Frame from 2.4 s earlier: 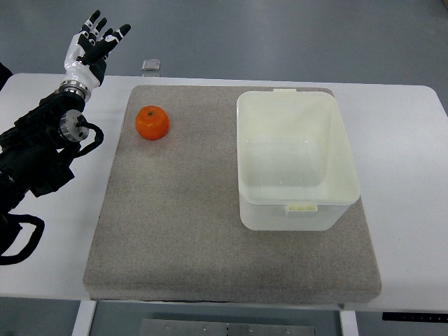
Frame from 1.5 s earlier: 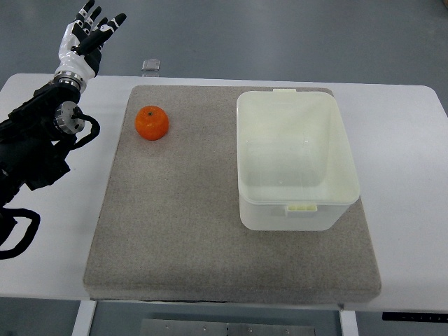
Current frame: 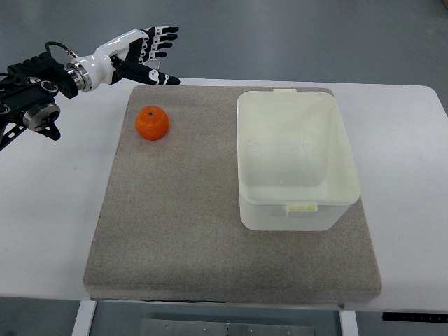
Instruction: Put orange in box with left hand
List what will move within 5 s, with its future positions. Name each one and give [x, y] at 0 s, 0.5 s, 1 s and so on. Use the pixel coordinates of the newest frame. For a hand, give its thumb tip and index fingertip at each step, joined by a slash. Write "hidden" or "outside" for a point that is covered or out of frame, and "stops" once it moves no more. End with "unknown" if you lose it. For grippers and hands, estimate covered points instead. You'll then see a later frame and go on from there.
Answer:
orange: [152, 123] [152, 123] [152, 123] [152, 123] [152, 124] [151, 125] [149, 126] [147, 129] [146, 127] [143, 109] [161, 98]
black and white robot hand: [178, 82]/[178, 29] [160, 128]/[187, 79] [145, 135]/[183, 93] [133, 137]/[173, 100] [136, 145]/[175, 109] [139, 153]/[178, 117] [137, 151]/[172, 119] [140, 150]/[167, 126] [143, 147]/[166, 125] [143, 130]/[164, 107] [161, 120]/[183, 95]

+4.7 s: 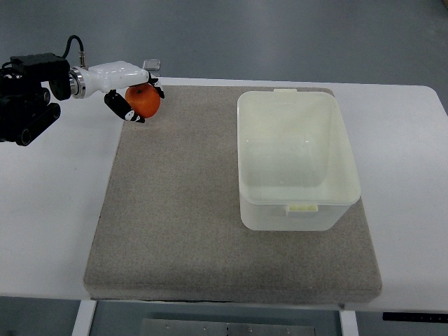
orange: [142, 101] [174, 95] [211, 74] [255, 101] [276, 130] [276, 148] [281, 146] [269, 143] [260, 158] [260, 155] [260, 150]
black and white robot hand: [143, 121]/[163, 97] [173, 118]/[196, 93] [207, 102]/[238, 71] [245, 128]/[285, 105] [265, 155]/[306, 136] [265, 172]/[304, 154] [271, 170]/[309, 151] [269, 168]/[326, 135] [278, 144]/[345, 92] [257, 101]/[309, 39] [206, 64]/[234, 7]

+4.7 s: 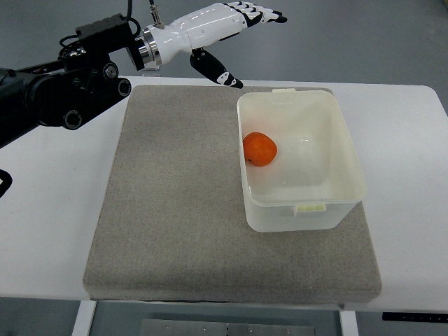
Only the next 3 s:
black and white robot hand: [242, 86]/[286, 20] [187, 52]/[207, 1] [164, 26]/[144, 0] [150, 24]/[130, 0] [135, 25]/[115, 4] [121, 29]/[98, 12] [116, 31]/[88, 14]

